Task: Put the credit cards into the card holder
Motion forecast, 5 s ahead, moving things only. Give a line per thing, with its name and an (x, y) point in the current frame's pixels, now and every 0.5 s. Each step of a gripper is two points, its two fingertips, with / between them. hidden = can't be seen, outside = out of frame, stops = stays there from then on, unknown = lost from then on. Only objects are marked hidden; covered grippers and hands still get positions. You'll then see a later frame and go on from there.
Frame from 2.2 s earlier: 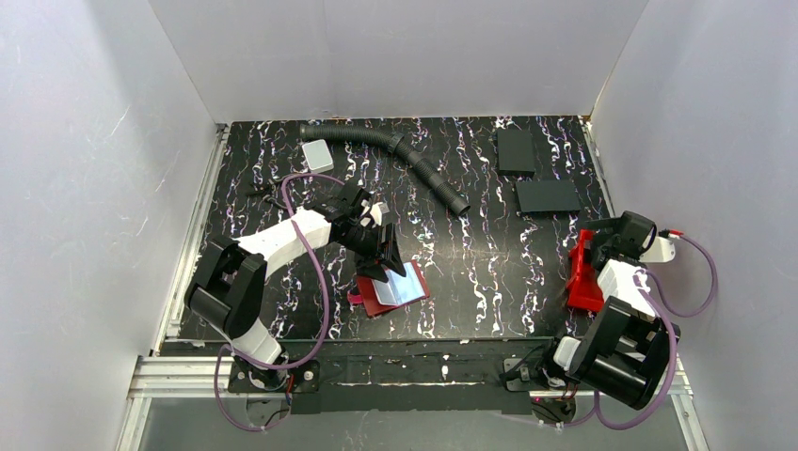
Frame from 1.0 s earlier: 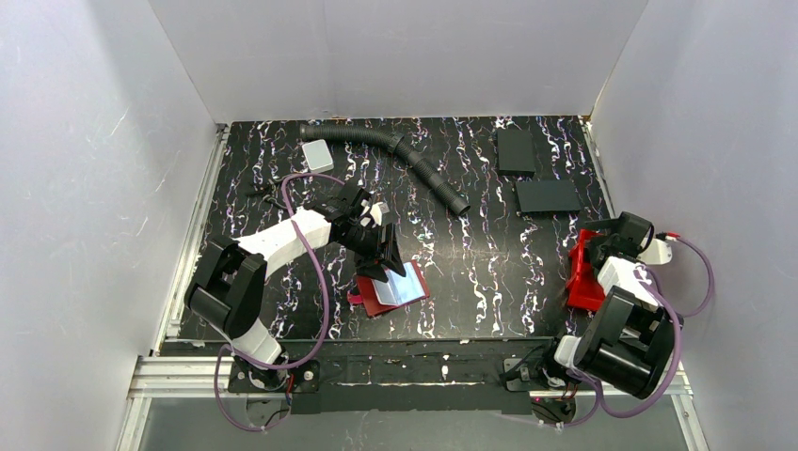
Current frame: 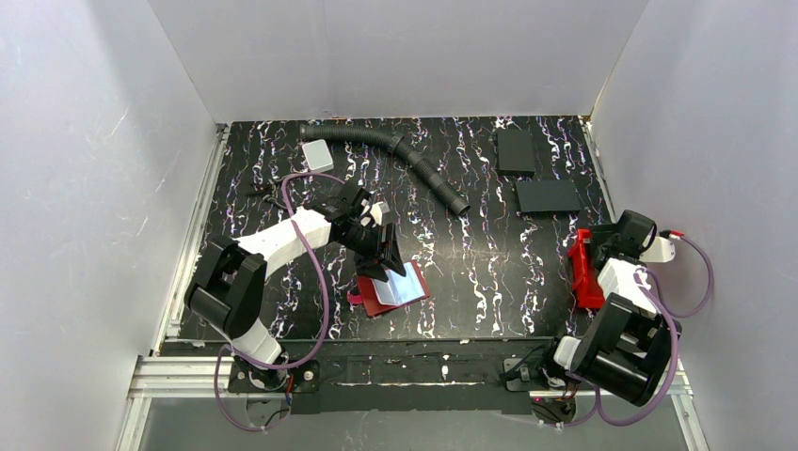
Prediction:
red plastic bin: (598, 268) (599, 267) (600, 267) (600, 267) (600, 267) (600, 266) (600, 264) (602, 261) (599, 253) (593, 238) (587, 224)
robot's right gripper: (597, 231)/(599, 249) (600, 232)/(601, 245) (599, 235)/(601, 247) (597, 225)/(609, 256) (592, 223)/(602, 254) (588, 225)/(596, 254) (592, 224)/(597, 243) (594, 225)/(598, 239) (598, 236)/(598, 236) (602, 229)/(602, 229) (587, 187)/(587, 187)

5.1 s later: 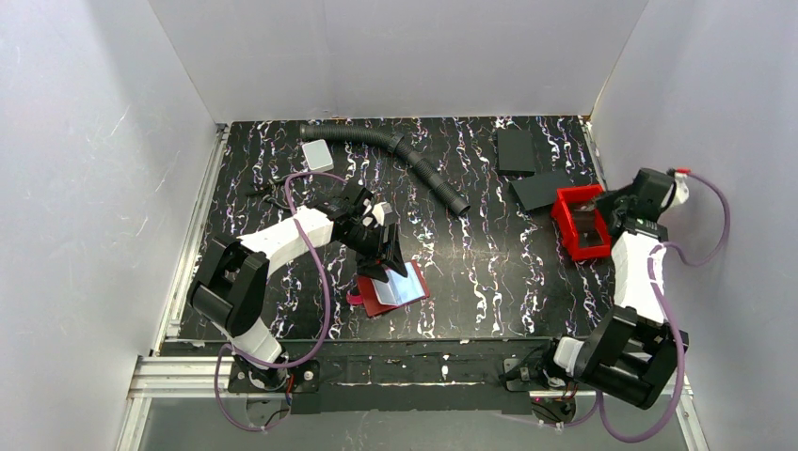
black credit card: (586, 208) (535, 182) (447, 215) (408, 234) (403, 236) (401, 236) (399, 237) (402, 248) stops
black credit card: hidden hidden (418, 225) (413, 221) (429, 209) (458, 194) (486, 179) hidden hidden hidden hidden
robot's left gripper: (389, 280)/(406, 275) (388, 277)/(406, 272) (381, 266)/(401, 262) (374, 253)/(387, 242) (378, 242)/(388, 226) (387, 237)/(392, 226) (388, 222)/(389, 221) (385, 228)/(385, 227) (393, 245)/(394, 244) stops
robot's right gripper: (601, 202)/(601, 202) (546, 174)/(546, 174) (463, 201)/(463, 201) (415, 240)/(415, 240) (416, 221)/(416, 221) (417, 219)/(417, 219) (420, 220)/(420, 220) (552, 190)/(552, 190) (593, 215)/(593, 215) (597, 209)/(597, 209) (589, 210)/(589, 210)

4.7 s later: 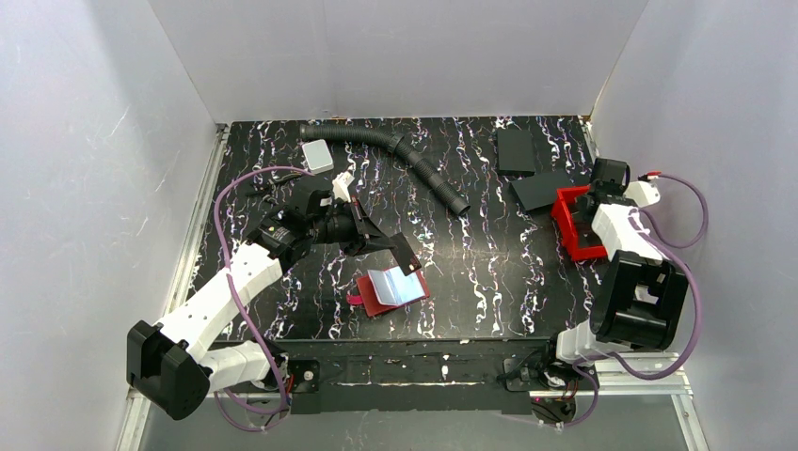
black credit card: (404, 254) (404, 254) (404, 255) (402, 267) (405, 267) (401, 268) (396, 270) (392, 272) (383, 282) stops
robot's left gripper: (393, 243)/(394, 243) (393, 243)/(394, 243) (394, 244)/(395, 244) (392, 257)/(393, 257) (397, 253)/(398, 253) (393, 254)/(401, 247) (400, 249)/(402, 247) (381, 256)/(382, 255) (387, 273)/(388, 273) (378, 290)/(379, 289) (382, 287)/(383, 287)
robot's right gripper: (589, 210)/(589, 210) (584, 208)/(585, 212) (575, 206)/(591, 228) (419, 253)/(439, 246) (417, 271)/(419, 269) (410, 252)/(410, 252) (409, 246)/(409, 246) (413, 251)/(425, 252) (417, 279)/(417, 279) (414, 289)/(414, 289) (413, 288)/(413, 288)

